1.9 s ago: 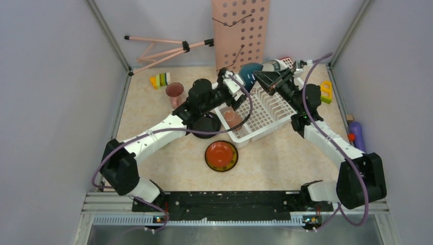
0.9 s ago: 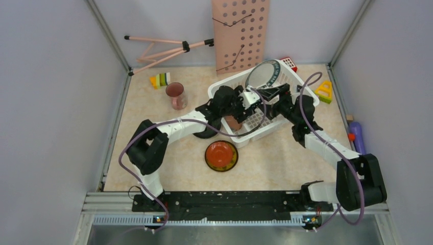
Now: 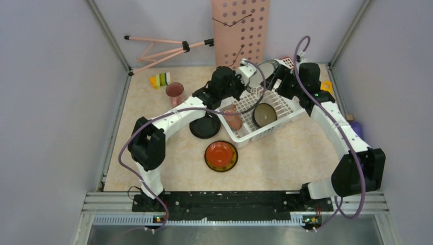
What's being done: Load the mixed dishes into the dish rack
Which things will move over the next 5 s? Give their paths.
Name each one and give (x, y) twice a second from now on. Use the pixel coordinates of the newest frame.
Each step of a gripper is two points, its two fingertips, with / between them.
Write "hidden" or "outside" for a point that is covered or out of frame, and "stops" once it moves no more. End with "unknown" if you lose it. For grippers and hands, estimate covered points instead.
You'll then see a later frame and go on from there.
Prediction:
teal bowl: (265, 115) (254, 114) (254, 114) (255, 114) (261, 115) (259, 108) (245, 95) (248, 93) hidden hidden hidden
robot's left gripper: (247, 86)/(247, 86) (200, 74)/(213, 75) (187, 87)/(200, 85) (177, 97)/(192, 92) (179, 97)/(193, 93) (206, 94)/(219, 95) (223, 89)/(237, 94) (238, 88)/(252, 101) (239, 90)/(250, 101) (236, 99)/(246, 111) (236, 100)/(245, 113)
robot's right gripper: (261, 84)/(274, 90) (243, 105)/(260, 105) (242, 101)/(257, 106) (240, 108)/(253, 112) (251, 111)/(251, 111) (255, 97)/(255, 97) (249, 86)/(248, 86) (251, 81)/(251, 82) (252, 82)/(251, 82) (253, 88)/(249, 97) (255, 91)/(258, 103)

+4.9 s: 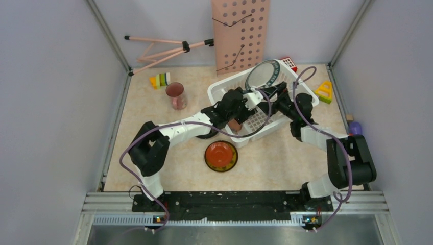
teal bowl: hidden hidden hidden hidden hidden (253, 112) (253, 112) (250, 110) (245, 106) stops
robot's left gripper: (236, 99)/(246, 112) (237, 100)/(246, 113) (241, 98)/(248, 111) (249, 101)/(253, 117) (251, 100)/(255, 118) (245, 94)/(256, 110) (201, 75)/(221, 79) (181, 110)/(199, 107) (165, 106)/(182, 98) (161, 105)/(176, 95) (176, 110)/(189, 104)
robot's right gripper: (255, 90)/(257, 102) (259, 93)/(268, 106) (276, 92)/(286, 106) (295, 83)/(307, 99) (293, 85)/(305, 100) (287, 86)/(298, 97) (263, 96)/(267, 97) (265, 108)/(269, 109) (251, 109)/(257, 110) (257, 97)/(270, 97) (253, 110)/(265, 108)

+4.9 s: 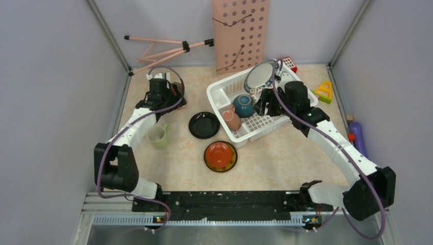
pink patterned mug: (177, 95) (177, 95) (177, 96) (177, 98) (184, 93) (204, 78) (228, 72) (240, 72) (242, 71) (250, 72) (264, 83)
robot's left gripper: (172, 108)/(185, 101) (174, 114)/(189, 106) (162, 100)/(175, 91) (167, 98)/(169, 98) (169, 97)/(170, 96) (197, 80)/(197, 79) (223, 74)/(223, 73) (237, 74)/(236, 73) (238, 75)/(238, 70) (229, 81)/(229, 75) (206, 84)/(209, 79)
robot's right gripper: (253, 107)/(265, 106) (251, 113)/(263, 111) (252, 113)/(263, 111) (251, 114)/(263, 111) (243, 114)/(257, 110) (233, 104)/(240, 101) (230, 95)/(235, 92) (232, 88)/(234, 87) (234, 87)/(235, 87) (245, 89)/(247, 88) (265, 100)/(268, 100)

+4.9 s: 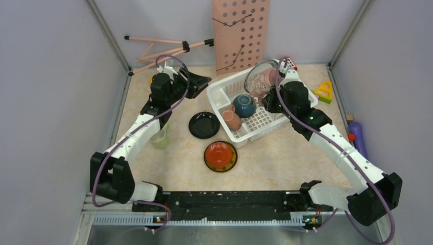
pink patterned mug: (264, 83) hidden hidden hidden (262, 110) (262, 111) (262, 111) (262, 111) (259, 115) stops
robot's left gripper: (208, 84)/(211, 79) (197, 90)/(201, 85) (188, 96)/(194, 92) (188, 98)/(194, 94) (194, 101)/(200, 97) (195, 101)/(201, 97) (195, 100)/(200, 96) (188, 105)/(194, 101) (172, 108)/(180, 103) (170, 110)/(178, 106) (174, 108)/(182, 104)
robot's right gripper: (264, 99)/(266, 99) (267, 106)/(269, 106) (266, 111)/(268, 111) (262, 110)/(264, 110) (262, 117)/(264, 117) (249, 118)/(265, 118) (248, 105)/(269, 107) (258, 91)/(278, 94) (249, 105)/(266, 108) (247, 107)/(264, 111) (251, 105)/(266, 110)

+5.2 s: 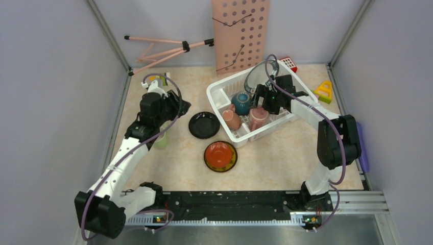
robot's left gripper: (183, 107)/(189, 104) (191, 108)/(197, 105) (198, 111)/(203, 107) (194, 111)/(204, 105) (177, 115)/(191, 106) (152, 134)/(169, 123) (157, 141)/(174, 134) (192, 147)/(206, 146) (201, 155)/(214, 153) (194, 155)/(206, 151) (190, 147)/(200, 137)
robot's right gripper: (247, 107)/(262, 112) (248, 108)/(262, 113) (246, 107)/(259, 112) (249, 99)/(265, 105) (275, 88)/(294, 96) (284, 111)/(304, 120) (283, 111)/(302, 119) (275, 115)/(293, 121) stops

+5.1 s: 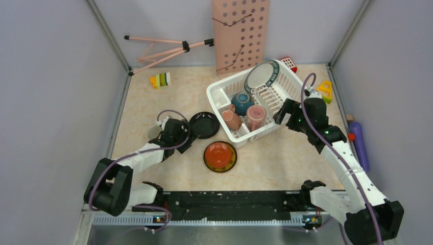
small black plate: (204, 125) (203, 125) (196, 120) (194, 103) (209, 91) (237, 80) (258, 76) (262, 76) (263, 77) (263, 85) (261, 81)
light green mug: (158, 137) (154, 136) (146, 139) hidden hidden hidden hidden (145, 139) stops
robot's left gripper: (190, 145)/(200, 134) (193, 132)/(194, 129) (183, 129)/(183, 129) (177, 111)/(177, 111) (192, 91)/(192, 91) (221, 80)/(221, 80) (248, 72)/(248, 72) (259, 74)/(259, 74) (261, 74)/(261, 74) (260, 82)/(260, 82) (256, 74)/(264, 83)
robot's right gripper: (275, 116)/(293, 122) (275, 117)/(293, 123) (276, 115)/(294, 121) (274, 108)/(292, 114) (275, 108)/(293, 114) (289, 107)/(308, 116) (293, 108)/(311, 119) (289, 107)/(308, 116) stops

